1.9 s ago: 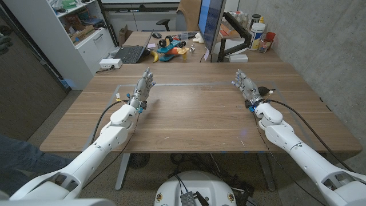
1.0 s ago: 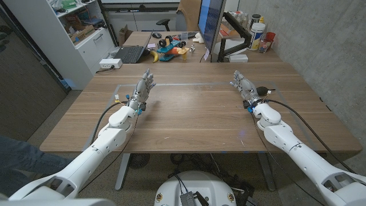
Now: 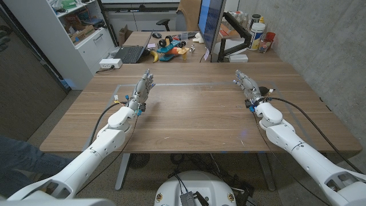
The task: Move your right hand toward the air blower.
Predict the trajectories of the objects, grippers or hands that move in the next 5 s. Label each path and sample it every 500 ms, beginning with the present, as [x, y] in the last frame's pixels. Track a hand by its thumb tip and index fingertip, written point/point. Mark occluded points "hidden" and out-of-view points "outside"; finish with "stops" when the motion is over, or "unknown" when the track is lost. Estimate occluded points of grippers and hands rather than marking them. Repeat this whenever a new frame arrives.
right robot hand: [237, 70]/[236, 73] [237, 70]/[237, 72] [238, 69]/[238, 71] [239, 69]/[239, 70] [240, 69]/[240, 68] [240, 69]/[242, 67] [241, 69]/[243, 67] [241, 68]/[243, 66] stops
gloved human hand: [6, 33]/[10, 39] [5, 32]/[10, 39] [5, 32]/[9, 39] [5, 31]/[9, 38] [5, 31]/[9, 38] [5, 30]/[9, 36] [5, 29]/[9, 36] [4, 28]/[9, 34] [4, 28]/[9, 33] stops

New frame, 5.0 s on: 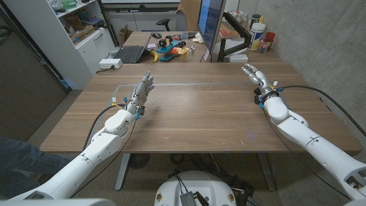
right robot hand: [242, 68]/[245, 64] [242, 68]/[246, 64] [243, 68]/[248, 63] [243, 68]/[248, 63] [243, 69]/[248, 62] [244, 68]/[249, 61] [244, 69]/[250, 62] [245, 70]/[250, 63] [245, 72]/[251, 65] [247, 73]/[252, 66] [249, 74]/[254, 67]
gloved human hand: [3, 26]/[8, 31] [3, 26]/[6, 30] [3, 26]/[7, 30] [4, 26]/[9, 30] [3, 26]/[7, 30] [2, 26]/[6, 30] [2, 27]/[6, 31] [7, 28]/[12, 32] [12, 31]/[19, 34] [15, 33]/[22, 36] [18, 36]/[24, 39]

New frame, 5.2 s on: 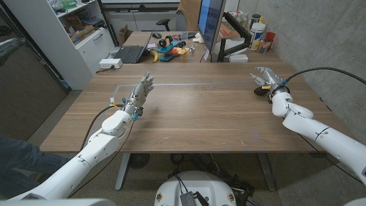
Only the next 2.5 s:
right robot hand: [250, 74]/[255, 68] [252, 76]/[256, 70] [252, 78]/[257, 72] [253, 80]/[257, 74] [252, 82]/[257, 76] [251, 83]/[256, 77]
gloved human hand: [19, 38]/[26, 41] [23, 42]/[30, 44] [25, 44]/[32, 46] [27, 46]/[34, 49] [29, 48]/[35, 50] [30, 49]/[37, 51]

